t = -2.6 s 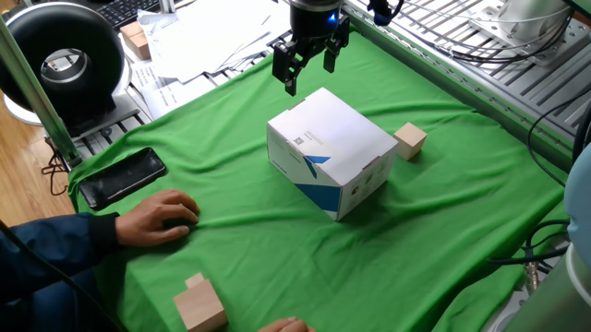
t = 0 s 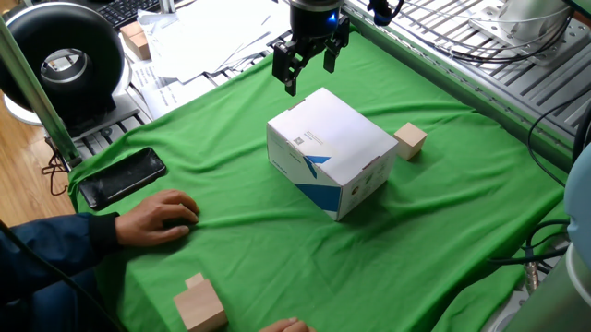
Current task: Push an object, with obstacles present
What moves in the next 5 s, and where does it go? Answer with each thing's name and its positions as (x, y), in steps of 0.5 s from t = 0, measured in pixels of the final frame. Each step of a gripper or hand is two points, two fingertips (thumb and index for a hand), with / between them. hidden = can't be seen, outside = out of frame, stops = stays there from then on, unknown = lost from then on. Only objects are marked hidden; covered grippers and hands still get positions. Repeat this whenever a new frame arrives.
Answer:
white and blue cardboard box: (331, 153) (331, 153) (331, 153) (331, 153) (331, 153) (331, 153) (331, 153) (331, 153) (333, 151) (342, 137) (359, 119)
hand on the left: (188, 230)/(198, 220) (188, 230)/(198, 220) (188, 230)/(198, 220) (188, 230)/(198, 220) (188, 230)/(198, 220) (188, 230)/(198, 220) (188, 231)/(198, 220) (198, 223)/(211, 204) (252, 166)/(256, 149) (268, 152)/(275, 135) (272, 146)/(277, 129)
hand on the right: (296, 319)/(307, 325) (297, 319)/(307, 325) (297, 319)/(307, 325) (297, 319)/(307, 325) (297, 319)/(307, 325) (297, 319)/(307, 325) (297, 317)/(307, 324) (299, 295)/(317, 301) (314, 228)/(347, 221) (319, 205)/(351, 193) (324, 197)/(360, 185)
gripper: (294, 91)/(329, 71) (294, 91)/(329, 71) (294, 91)/(329, 71) (321, 90)/(322, 90) (343, 95)/(344, 95) (352, 93)/(353, 93) (372, 88)/(372, 88) (386, 87)/(386, 86) (393, 87)/(394, 86) (404, 81)/(405, 81) (406, 78)/(406, 78)

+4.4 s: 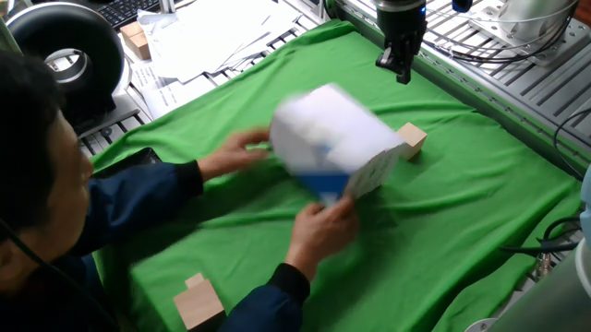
white and blue cardboard box: (338, 142) (359, 119) (359, 119) (355, 131) stops
hand on the left: (268, 153)/(275, 136) (269, 148)/(273, 132) (287, 136)/(293, 118) (283, 159)/(294, 138) (269, 195)/(276, 184) (275, 204)/(279, 200) (268, 239)/(271, 227) stops
hand on the right: (319, 206)/(350, 195) (321, 201)/(356, 188) (335, 180)/(379, 172) (341, 187)/(368, 180) (356, 203)/(371, 203) (325, 210)/(342, 209) (294, 243)/(307, 246) stops
gripper: (403, 82)/(403, 82) (406, 78)/(407, 78) (403, 79)/(403, 79) (403, 81)/(404, 81) (411, 86)/(411, 86) (426, 100)/(426, 100) (437, 112)/(437, 112) (444, 114)/(444, 114) (444, 115)/(444, 115) (434, 121)/(434, 121) (429, 133)/(429, 132)

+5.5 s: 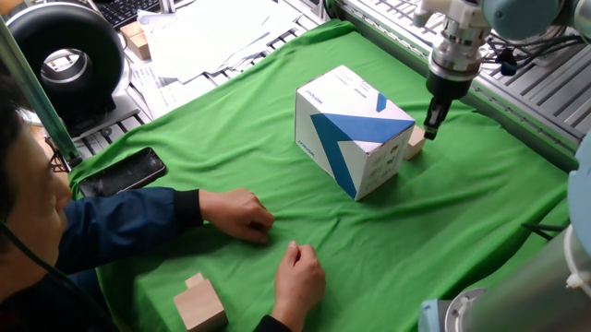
small wooden cube: (409, 141) (408, 141) (403, 139) (401, 138) (398, 138) (395, 136) (392, 135) hidden hidden hidden hidden
gripper: (427, 137)/(427, 137) (424, 143)/(425, 143) (426, 145)/(426, 144) (419, 147)/(420, 147) (414, 144)/(414, 143) (411, 141)/(411, 141) (408, 139)/(408, 139) (406, 137)/(406, 137) (405, 137)/(407, 134) (402, 136)/(405, 130) (395, 132)/(398, 126)

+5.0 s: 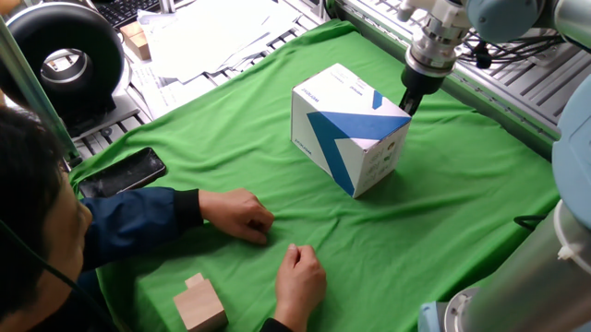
white and blue cardboard box: (350, 129) (350, 130) (349, 130) (349, 130) (349, 130) (349, 130) (348, 130) (346, 130) (343, 130) (340, 130) (338, 130)
gripper: (395, 132)/(398, 125) (391, 131)/(394, 123) (383, 128)/(387, 119) (383, 127)/(388, 118) (383, 127)/(389, 119) (384, 127)/(391, 119) (376, 120)/(382, 113) (363, 109)/(369, 102) (349, 102)/(355, 95) (338, 97)/(343, 90) (338, 97)/(344, 90)

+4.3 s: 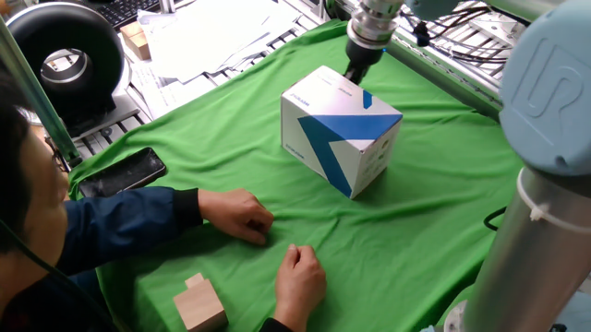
gripper: (344, 100)/(350, 93) (336, 97)/(342, 89) (337, 97)/(343, 90) (336, 96)/(342, 90) (337, 97)/(343, 90) (335, 97)/(341, 90) (331, 95)/(336, 89) (330, 93)/(336, 86) (331, 93)/(336, 86) (326, 94)/(331, 88) (312, 90)/(317, 83)

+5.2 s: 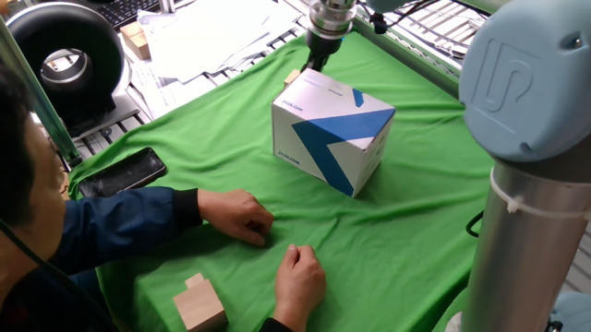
small wooden cube: (298, 87) (296, 87) (296, 87) (296, 87) (296, 87) (296, 87) (296, 87) (296, 87) (296, 87) (290, 87) (284, 88)
hand on the left: (264, 243)/(269, 231) (264, 243)/(269, 231) (264, 243)/(269, 231) (264, 243)/(269, 231) (264, 243)/(269, 231) (264, 243)/(269, 231) (264, 243)/(269, 231) (264, 243)/(269, 231) (264, 243)/(269, 231) (256, 237)/(263, 226) (256, 167)/(259, 138)
gripper: (307, 88)/(312, 81) (298, 85)/(303, 78) (307, 75)/(309, 67) (321, 73)/(321, 72) (335, 76)/(335, 76) (348, 78)/(347, 76) (346, 79)/(336, 68) (337, 75)/(328, 65) (324, 78)/(314, 69) (310, 82)/(301, 72) (299, 86)/(289, 76)

